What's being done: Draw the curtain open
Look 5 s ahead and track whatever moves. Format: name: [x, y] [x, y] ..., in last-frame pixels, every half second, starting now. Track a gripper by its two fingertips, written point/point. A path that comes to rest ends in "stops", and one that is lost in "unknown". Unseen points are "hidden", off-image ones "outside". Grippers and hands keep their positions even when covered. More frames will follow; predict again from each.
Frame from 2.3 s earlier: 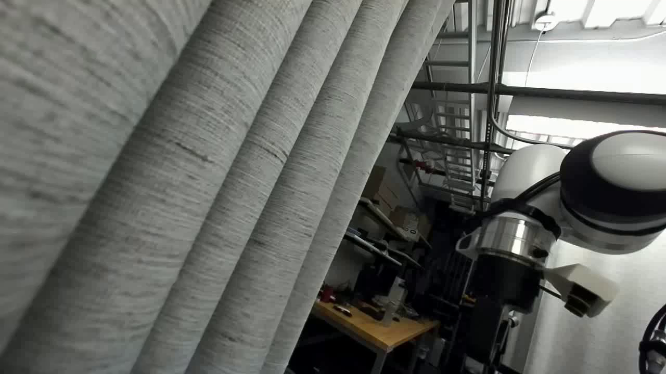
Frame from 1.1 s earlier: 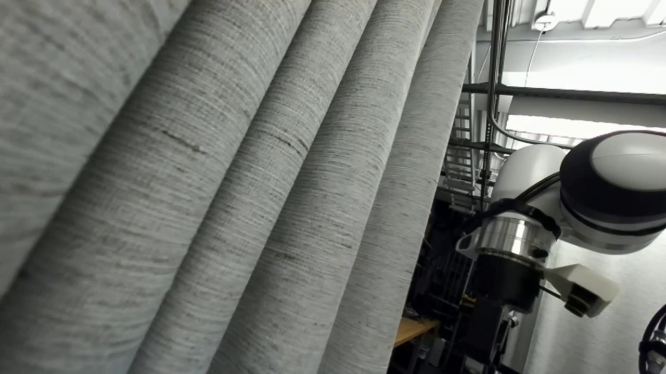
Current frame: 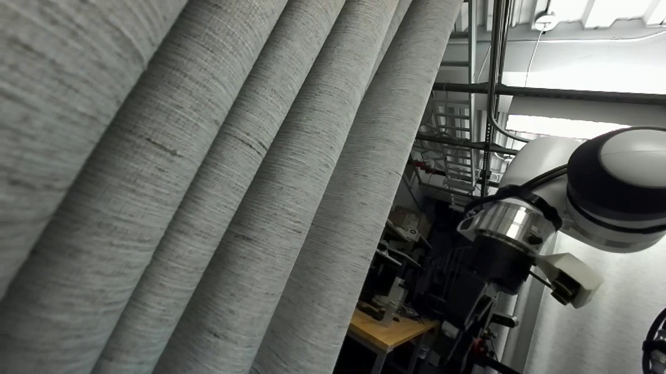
grey fabric curtain: [201, 177] [195, 176] [200, 176] [206, 178] [213, 179] [207, 178] [199, 176] [196, 176] [201, 177] [212, 179] [216, 180]
black two-finger gripper: [433, 354]/[456, 369] [403, 287]/[422, 300] [396, 251]/[411, 266] [392, 253]/[408, 267] [388, 261]/[406, 272] [374, 253]/[390, 268] [360, 243]/[373, 261] [351, 235]/[362, 253] [347, 235]/[357, 253] [342, 232]/[345, 255] [348, 229]/[334, 252]

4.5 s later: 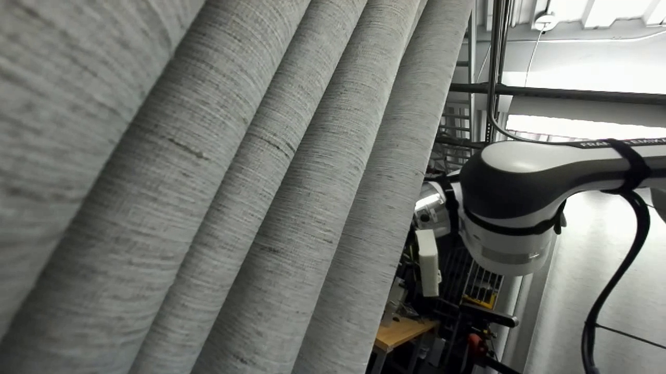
grey fabric curtain: [211, 179] [216, 180] [220, 181] [222, 181] [223, 181] [224, 181] [224, 181] [224, 181] [219, 180] [180, 174] [119, 141]
black two-finger gripper: [341, 233]/[346, 256] [347, 229]/[335, 253] [353, 225]/[324, 250] [356, 222]/[322, 247] [358, 219]/[321, 245] [360, 216]/[321, 243] [353, 221]/[327, 238] [346, 226]/[333, 234] [325, 229]/[317, 234] [223, 213]/[217, 218] [100, 177]/[95, 183]

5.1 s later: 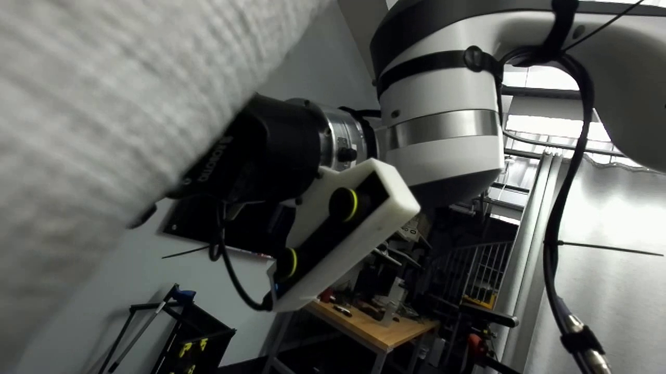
grey fabric curtain: [102, 130] [80, 119] [57, 109] [53, 104] [49, 99] [43, 94] [32, 89] [24, 87] stops
black two-finger gripper: [68, 166]/[62, 172] [34, 153]/[31, 162] [0, 140]/[0, 151] [16, 128]/[16, 136] [33, 115]/[31, 122] [41, 97]/[39, 102] [29, 63]/[27, 68] [20, 33]/[9, 33] [23, 29]/[3, 16] stops

